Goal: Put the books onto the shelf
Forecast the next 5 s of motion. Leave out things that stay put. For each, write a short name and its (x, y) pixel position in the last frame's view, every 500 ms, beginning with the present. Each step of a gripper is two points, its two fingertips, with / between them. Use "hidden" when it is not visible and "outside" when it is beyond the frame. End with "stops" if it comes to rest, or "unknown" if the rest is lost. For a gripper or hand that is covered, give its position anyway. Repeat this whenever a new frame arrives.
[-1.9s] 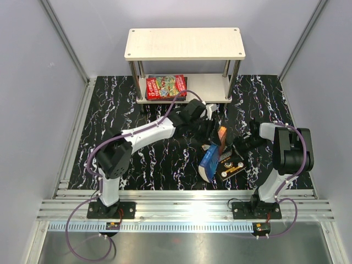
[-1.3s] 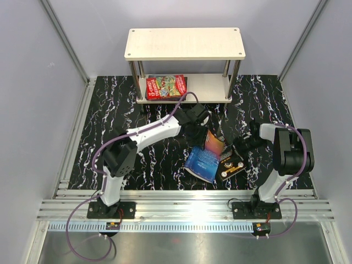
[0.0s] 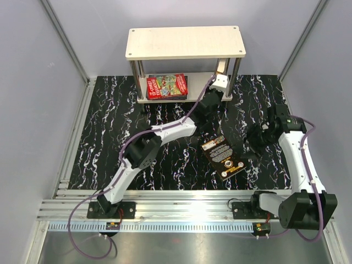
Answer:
blue and orange book: (218, 82) (214, 79) (222, 75) (225, 76) (226, 77) (225, 77) (224, 76) (224, 76) (224, 77) (222, 80) (221, 79)
robot's left gripper: (212, 83)/(217, 84) (211, 77)/(215, 78) (213, 79)/(229, 79) (217, 80)/(236, 81) (220, 94)/(232, 95) (221, 89)/(226, 89) (222, 85)/(227, 86) (224, 88)/(229, 89) (225, 91)/(238, 94) (229, 101)/(246, 106) (214, 79)/(232, 81)
robot's right gripper: (234, 147)/(242, 156) (232, 163)/(239, 172) (232, 169)/(240, 178) (232, 171)/(240, 180) (232, 175)/(239, 184) (231, 174)/(238, 183) (231, 173)/(237, 182) (231, 174)/(238, 183) (231, 175)/(238, 184) stops

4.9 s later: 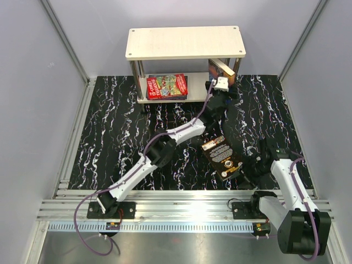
black Treehouse book: (223, 158) (223, 158) (223, 158) (223, 158) (223, 158) (223, 158) (223, 158) (223, 157) (223, 153) (222, 152) (221, 147)
robot's left gripper: (215, 81)/(233, 83) (220, 83)/(234, 86) (221, 82)/(230, 84) (219, 97)/(235, 101) (207, 96)/(226, 99) (191, 118)/(209, 117) (196, 161)/(211, 154) (213, 167)/(225, 157) (214, 161)/(230, 153) (216, 157)/(233, 149) (209, 153)/(224, 145)
robot's right gripper: (230, 178)/(238, 186) (230, 177)/(237, 185) (230, 176)/(237, 184) (230, 176)/(237, 184) (229, 174)/(236, 183) (230, 151)/(239, 160) (238, 152)/(246, 160) (235, 152)/(241, 159) (235, 148)/(240, 155) (234, 147)/(239, 153) (232, 146)/(237, 152)

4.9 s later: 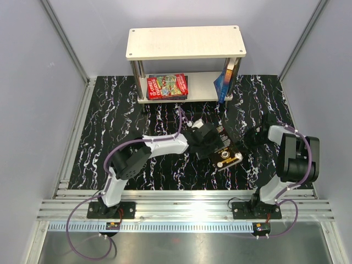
black Treehouse book: (221, 147) (222, 144) (225, 124) (224, 123) (223, 123) (223, 122) (223, 122) (223, 122) (224, 121) (218, 125) (204, 150)
robot's left gripper: (210, 155)/(224, 147) (209, 146)/(223, 138) (242, 123)/(253, 114) (230, 144)/(245, 138) (196, 117)/(213, 113) (191, 122)/(208, 118) (203, 129)/(217, 124) (206, 133)/(220, 127) (202, 136)/(216, 130) (199, 131)/(212, 125) (185, 157)/(201, 154)
robot's right gripper: (233, 147)/(237, 152) (232, 147)/(235, 152) (228, 151)/(231, 154) (225, 154)/(230, 160) (238, 120)/(248, 132) (240, 118)/(247, 129) (236, 122)/(242, 132) (245, 123)/(252, 132) (242, 113)/(244, 119) (233, 119)/(235, 124) (220, 146)/(224, 149)

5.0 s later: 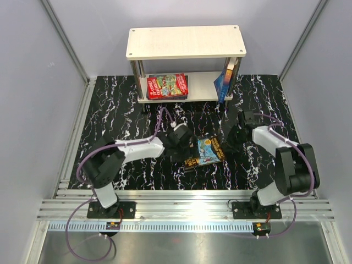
black Treehouse book: (203, 152) (209, 154) (210, 155) (209, 156) (210, 157) (211, 157) (213, 157) (211, 151) (207, 153) stops
robot's left gripper: (184, 160)/(200, 157) (206, 132)/(222, 128) (206, 148)/(223, 145) (190, 165)/(207, 161) (198, 163)/(213, 158) (201, 162)/(216, 156) (199, 160)/(213, 152) (195, 159)/(206, 151) (209, 154)/(211, 149) (206, 147)/(212, 144) (196, 151)/(205, 149)
robot's right gripper: (220, 147)/(223, 150) (216, 166)/(220, 169) (217, 157)/(225, 163) (223, 144)/(232, 150) (217, 152)/(225, 158) (218, 150)/(225, 156) (221, 162)/(221, 162) (218, 149)/(218, 149) (214, 156)/(214, 156) (214, 152)/(214, 152) (215, 155)/(215, 155)

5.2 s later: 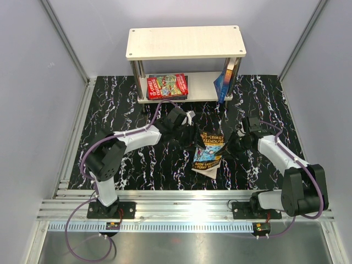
black Treehouse book: (208, 153) (212, 155) (216, 156) (221, 155) (203, 114) (191, 91) (177, 85) (161, 82) (163, 82) stops
robot's left gripper: (198, 150)/(206, 148) (203, 152)/(207, 152) (213, 151)/(217, 149) (215, 151)/(216, 151) (191, 111)/(193, 110) (183, 95)/(184, 94) (170, 91)/(170, 89) (158, 87)/(158, 85) (161, 87)/(161, 85) (165, 94)/(163, 82) (161, 96)/(158, 80)
robot's right gripper: (217, 156)/(217, 156) (219, 158)/(220, 159) (222, 160)/(223, 160) (218, 157)/(229, 167) (220, 128)/(234, 141) (221, 144)/(235, 157) (221, 148)/(236, 160) (221, 150)/(237, 161) (221, 149)/(236, 160) (221, 148)/(236, 159) (219, 146)/(234, 157)

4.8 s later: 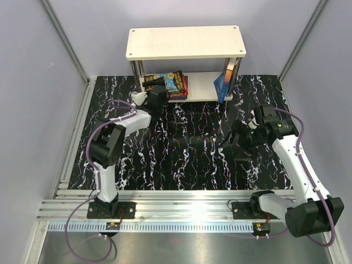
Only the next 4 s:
robot's left gripper: (164, 94)/(161, 78) (164, 101)/(164, 84) (167, 96)/(168, 88) (171, 93)/(171, 88) (170, 85)/(171, 83) (152, 103)/(152, 103) (117, 127)/(118, 127) (110, 134)/(111, 134) (111, 135)/(112, 135)
robot's right gripper: (220, 147)/(235, 158) (218, 147)/(232, 158) (218, 147)/(232, 158) (219, 147)/(233, 158) (220, 143)/(235, 153) (236, 113)/(254, 121) (245, 143)/(261, 151) (242, 143)/(258, 149) (242, 143)/(258, 149)

